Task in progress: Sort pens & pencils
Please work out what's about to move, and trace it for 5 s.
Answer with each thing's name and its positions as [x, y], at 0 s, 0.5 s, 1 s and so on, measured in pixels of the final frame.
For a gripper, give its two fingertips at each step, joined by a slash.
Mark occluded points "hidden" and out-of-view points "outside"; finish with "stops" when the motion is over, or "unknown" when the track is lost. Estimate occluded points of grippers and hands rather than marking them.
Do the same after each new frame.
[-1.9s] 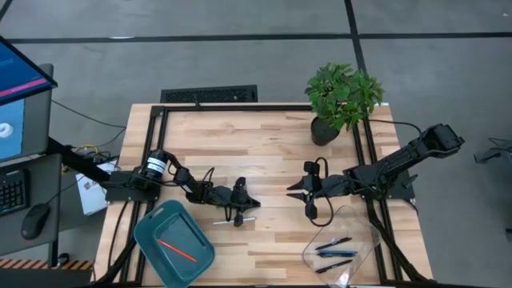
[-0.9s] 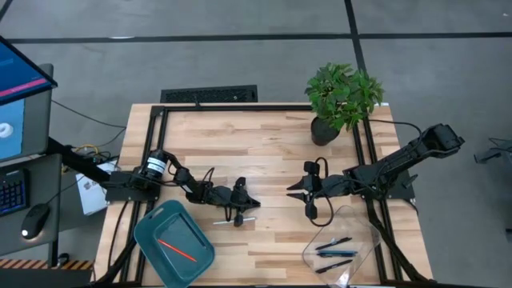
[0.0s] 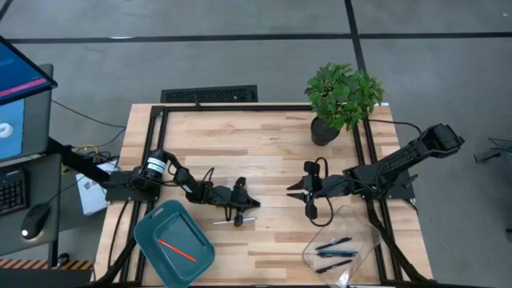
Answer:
robot's left gripper: [257, 209]/[257, 209] [256, 210]/[256, 211] [259, 211]/[258, 212] [262, 212]/[262, 213] [263, 207]/[263, 207] [253, 204]/[253, 205] [252, 203]/[252, 204] [242, 229]/[242, 230] [218, 262]/[217, 262] [202, 274]/[202, 275] [200, 266]/[199, 266]

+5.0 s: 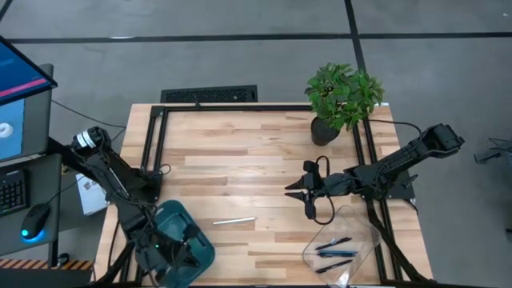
robot's left gripper: [200, 266]/[199, 266] [200, 255]/[200, 255] [202, 249]/[201, 252] [207, 232]/[206, 237] [224, 195]/[224, 199] [243, 201]/[243, 205] [248, 206]/[247, 210] [244, 213]/[243, 218] [246, 215]/[245, 220] [250, 220]/[250, 225] [251, 219]/[251, 224]

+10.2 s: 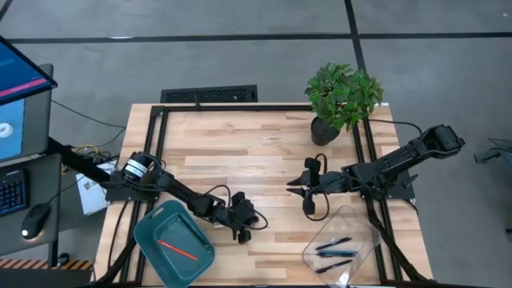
white pencil: [235, 224] [234, 222] [234, 221] hidden hidden hidden hidden hidden hidden hidden [171, 250]
robot's left gripper: [252, 221]/[253, 222] [253, 220]/[253, 220] [250, 218]/[250, 218] [246, 211]/[246, 211] [248, 206]/[248, 206] [250, 203]/[250, 203] [254, 194]/[254, 194] [249, 202]/[249, 202] [234, 226]/[234, 226] [216, 243]/[216, 243] [197, 261]/[197, 261]

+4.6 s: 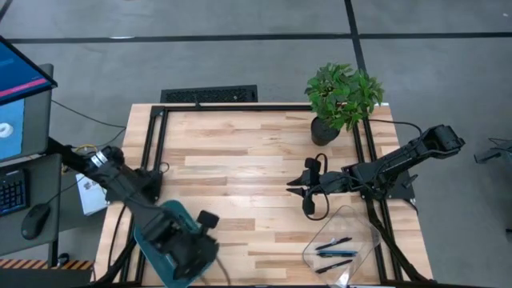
white pencil: hidden [171, 250] hidden hidden [195, 238] stops
robot's left gripper: [211, 248]/[211, 248] [195, 260]/[195, 260] [197, 257]/[197, 257] [200, 254]/[200, 254] [200, 253]/[199, 255] [200, 235]/[199, 237] [212, 189]/[212, 192] [227, 157]/[229, 160] [254, 163]/[254, 165] [256, 192]/[255, 195] [238, 234]/[237, 237]
robot's right gripper: [287, 189]/[287, 184] [286, 189]/[286, 184] [285, 186]/[286, 181] [285, 186]/[286, 181] [285, 186]/[286, 181] [285, 186]/[286, 181] [285, 186]/[286, 181] [286, 188]/[286, 182] [299, 187]/[299, 181] [311, 191]/[310, 185] [318, 204]/[316, 198]

